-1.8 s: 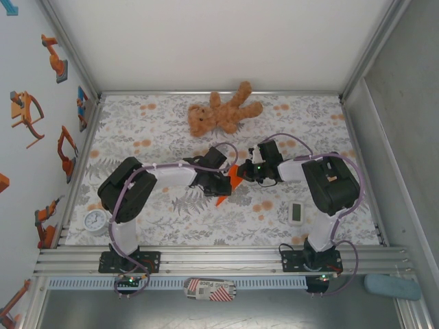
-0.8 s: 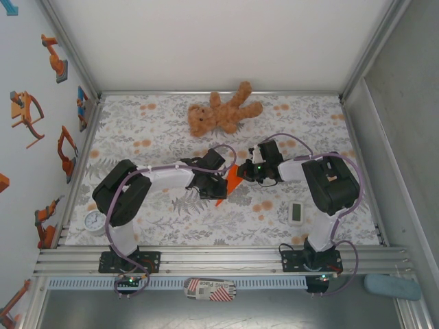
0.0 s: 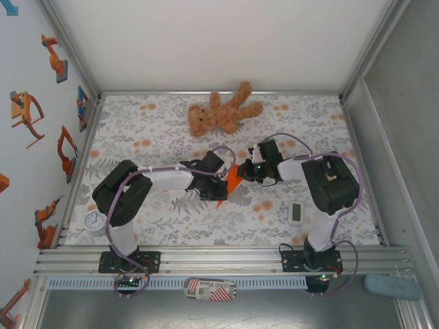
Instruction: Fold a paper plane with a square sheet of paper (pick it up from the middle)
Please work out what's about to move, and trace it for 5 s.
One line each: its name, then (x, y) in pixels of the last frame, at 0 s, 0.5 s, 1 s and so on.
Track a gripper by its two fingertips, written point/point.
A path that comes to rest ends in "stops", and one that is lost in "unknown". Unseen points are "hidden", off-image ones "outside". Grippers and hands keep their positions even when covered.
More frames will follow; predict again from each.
robot's left gripper: (225, 199)/(226, 199) (222, 206)/(223, 206) (218, 206)/(219, 206) (234, 182)/(234, 182) (233, 186)/(234, 186) (230, 198)/(230, 198) (222, 210)/(223, 210) (226, 190)/(227, 190) (226, 198)/(226, 198) (224, 203)/(225, 203) (223, 207)/(223, 207)

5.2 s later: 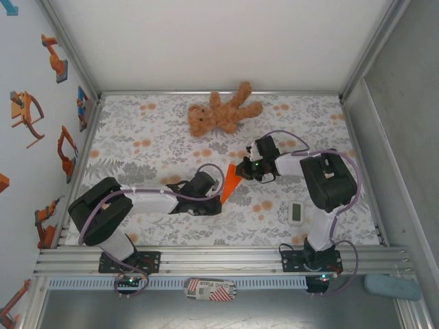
orange paper plane: (230, 182) (235, 182) (237, 180) (237, 180) (237, 180) (237, 180) (237, 181) (237, 182) (236, 182) (227, 173) (202, 166)
robot's left gripper: (220, 211)/(220, 211) (218, 209)/(219, 209) (206, 188)/(216, 187) (174, 181)/(196, 175) (165, 184)/(186, 179) (165, 184)/(186, 179) (165, 186)/(187, 180) (166, 186)/(187, 181) (165, 186)/(187, 181) (158, 183)/(178, 174) (154, 182)/(173, 170)
robot's right gripper: (235, 174)/(236, 174) (239, 173)/(239, 173) (246, 168)/(253, 170) (230, 172)/(245, 175) (232, 177)/(244, 180) (229, 175)/(241, 178) (230, 178)/(242, 181) (236, 180)/(245, 183) (242, 181)/(242, 181) (233, 166)/(233, 166) (206, 164)/(206, 164)

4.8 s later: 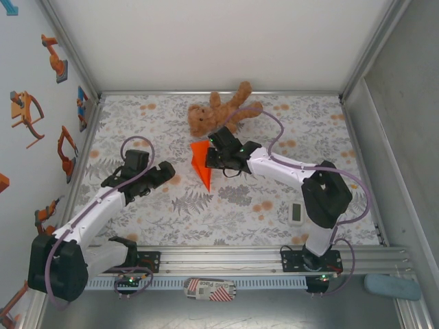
orange paper plane: (202, 162) (202, 171) (207, 173) (207, 173) (209, 173) (210, 173) (211, 173) (215, 173) (214, 175) stops
robot's left gripper: (151, 182)/(170, 171) (164, 180)/(179, 170) (183, 183)/(195, 175) (195, 175)/(201, 173) (200, 172)/(200, 172) (200, 172)/(201, 172) (200, 169)/(200, 169) (199, 172)/(200, 172) (200, 176)/(200, 176) stops
robot's right gripper: (210, 160)/(210, 160) (209, 170)/(209, 170) (215, 172)/(215, 172) (214, 172)/(214, 172) (215, 171)/(216, 172) (216, 169)/(219, 171) (222, 169)/(222, 169) (231, 170)/(231, 170) (233, 173)/(233, 173) (225, 169)/(233, 172) (215, 182)/(222, 183)

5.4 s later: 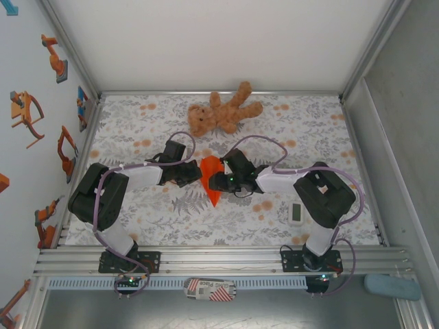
orange paper plane: (213, 178) (214, 179) (215, 179) (221, 172) (228, 165) (234, 158) (233, 158) (232, 157) (231, 156) stops
robot's left gripper: (202, 176)/(202, 176) (204, 175)/(205, 175) (205, 174)/(205, 174) (204, 175)/(206, 174) (181, 169)/(192, 163) (162, 177)/(180, 167) stops
robot's right gripper: (209, 185)/(217, 186) (206, 187)/(215, 187) (210, 188)/(217, 188) (213, 188)/(215, 188) (226, 178)/(226, 178) (234, 167)/(234, 167) (233, 168)/(235, 168) (232, 166)/(237, 166) (232, 164)/(239, 164) stops

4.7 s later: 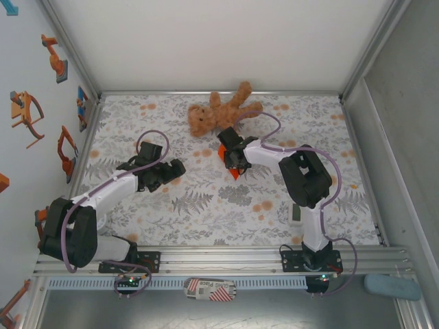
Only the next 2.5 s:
robot's left gripper: (162, 181)/(181, 171) (157, 173)/(177, 164) (126, 156)/(149, 146) (107, 164)/(132, 156) (115, 157)/(138, 153) (120, 155)/(143, 152)
robot's right gripper: (231, 163)/(238, 163) (234, 155)/(243, 155) (275, 133)/(300, 136) (321, 160)/(346, 171) (303, 155)/(327, 160) (300, 153)/(323, 157)

